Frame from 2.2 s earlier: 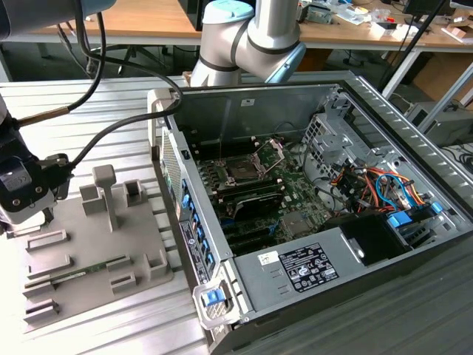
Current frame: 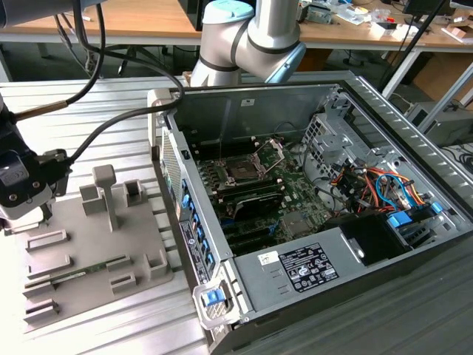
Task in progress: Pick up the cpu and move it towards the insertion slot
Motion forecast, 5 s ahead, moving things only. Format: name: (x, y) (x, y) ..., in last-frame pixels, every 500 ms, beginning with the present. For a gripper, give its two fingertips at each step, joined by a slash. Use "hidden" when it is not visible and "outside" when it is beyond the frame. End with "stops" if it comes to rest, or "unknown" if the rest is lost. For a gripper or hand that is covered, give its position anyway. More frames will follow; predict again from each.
silver CPU chip: (24, 217) (23, 217) (23, 216) (23, 216) (22, 215) (21, 214) (21, 213) (20, 212) (20, 211) stops
gripper: (44, 212)/(3, 222) (44, 211)/(3, 222) (43, 211)/(2, 221) (43, 210)/(2, 221) (43, 210)/(2, 221) (42, 209)/(1, 220) (42, 208)/(0, 219) (41, 207)/outside (41, 206)/outside stops

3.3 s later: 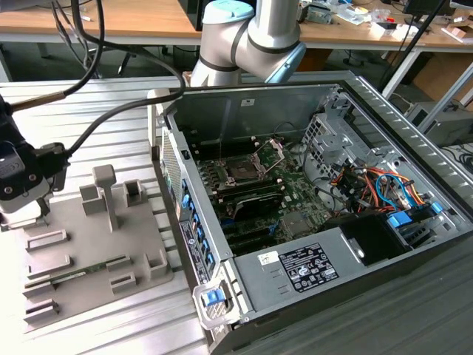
silver CPU chip: (21, 212) (20, 211) (19, 210) (18, 209) (18, 208) (17, 207) (17, 206) (16, 204) stops
gripper: (42, 207)/outside (41, 206)/outside (41, 205)/outside (40, 204)/outside (39, 203)/outside (39, 202)/outside (38, 201)/outside (38, 200)/outside stops

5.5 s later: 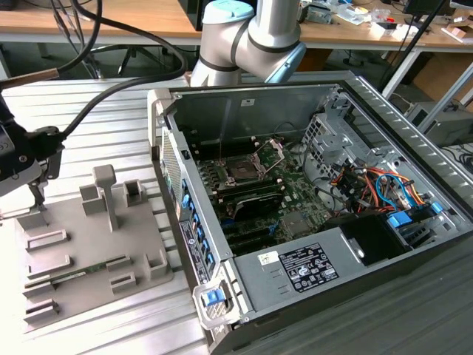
silver CPU chip: (13, 200) (13, 199) (12, 198) (11, 196) (10, 194) (9, 192) (8, 190) (7, 188) (6, 186) (5, 183) (3, 181)
gripper: (36, 197)/outside (35, 196)/outside (35, 194)/outside (34, 193)/outside (33, 192)/outside (33, 190)/outside (32, 189)/outside (31, 187)/outside (30, 185)/outside stops

